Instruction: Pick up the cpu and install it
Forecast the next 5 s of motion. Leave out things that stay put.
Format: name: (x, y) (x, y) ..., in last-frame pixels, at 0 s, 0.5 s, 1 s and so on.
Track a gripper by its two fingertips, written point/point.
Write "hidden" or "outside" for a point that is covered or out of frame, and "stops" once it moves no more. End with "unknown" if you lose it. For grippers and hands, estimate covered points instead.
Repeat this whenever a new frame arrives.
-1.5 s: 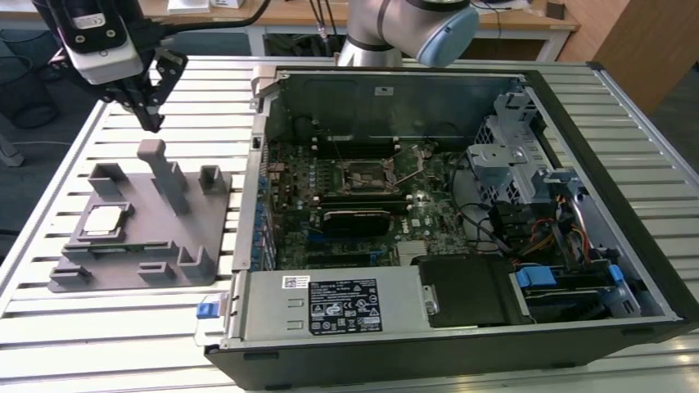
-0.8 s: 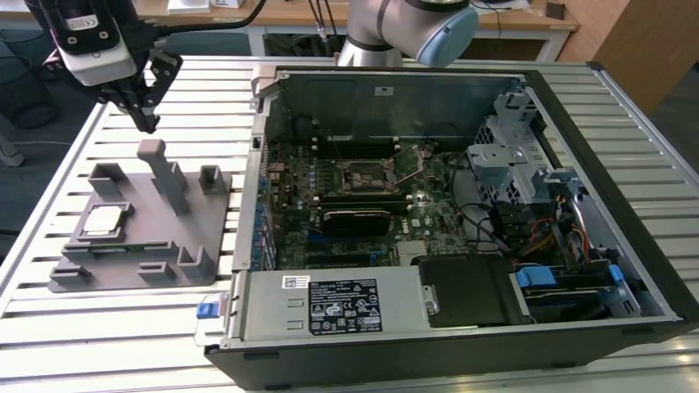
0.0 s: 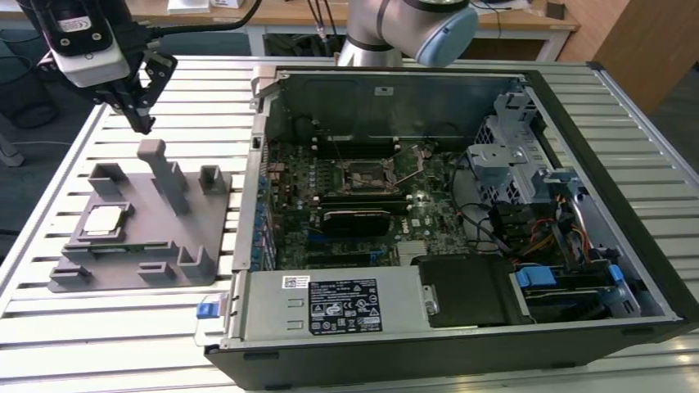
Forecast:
gripper: (149, 137)/(148, 137) (146, 138)/(145, 138) (143, 139)/(142, 139) (141, 139)/(140, 139) (138, 140)/(137, 140) (135, 140)/(134, 140) (132, 141)/(131, 141) (129, 141)/(128, 141) (126, 142)/(125, 142) (123, 142)/(122, 142) (120, 143)/(119, 143)

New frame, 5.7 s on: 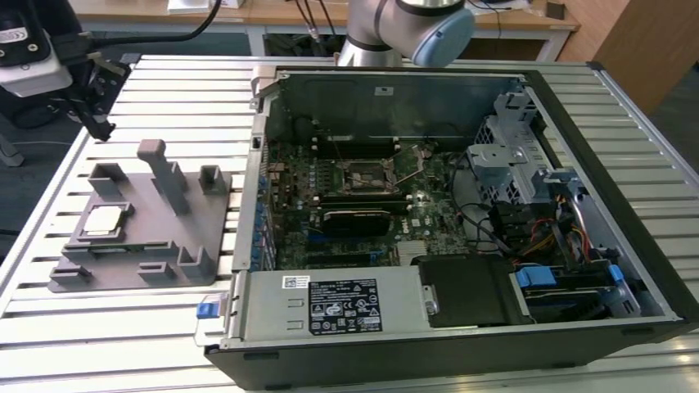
gripper: (110, 144)/(109, 144) (99, 144)/(98, 144) (88, 147)/(87, 147) (76, 148)/(75, 148) (70, 149)/(70, 149) (67, 149)/(66, 149) (66, 149)/(65, 149) (67, 150)/(66, 150) (68, 152)/(66, 152) (77, 156)/(59, 155) (86, 159)/(49, 159)

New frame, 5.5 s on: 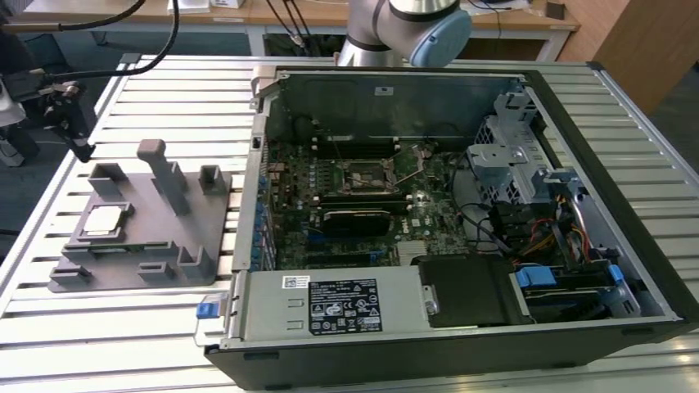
gripper: (90, 165)/(43, 165) (92, 170)/(45, 169) (93, 171)/(47, 171) (94, 172)/(48, 172) (94, 173)/(48, 172) (95, 174)/(49, 173) stops

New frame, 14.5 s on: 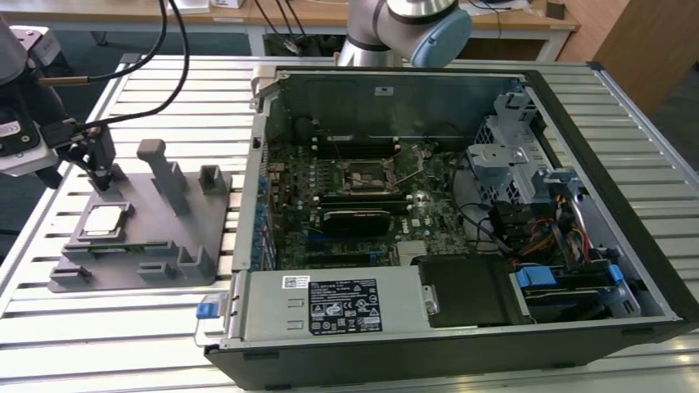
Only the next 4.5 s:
gripper: (107, 193)/(65, 193) (109, 200)/(66, 200) (112, 203)/(69, 203) (112, 204)/(70, 204) (115, 206)/(73, 206) (117, 209)/(75, 211) (114, 213)/(72, 215) (117, 217)/(71, 218) (120, 220)/(75, 221) (122, 223)/(78, 223)

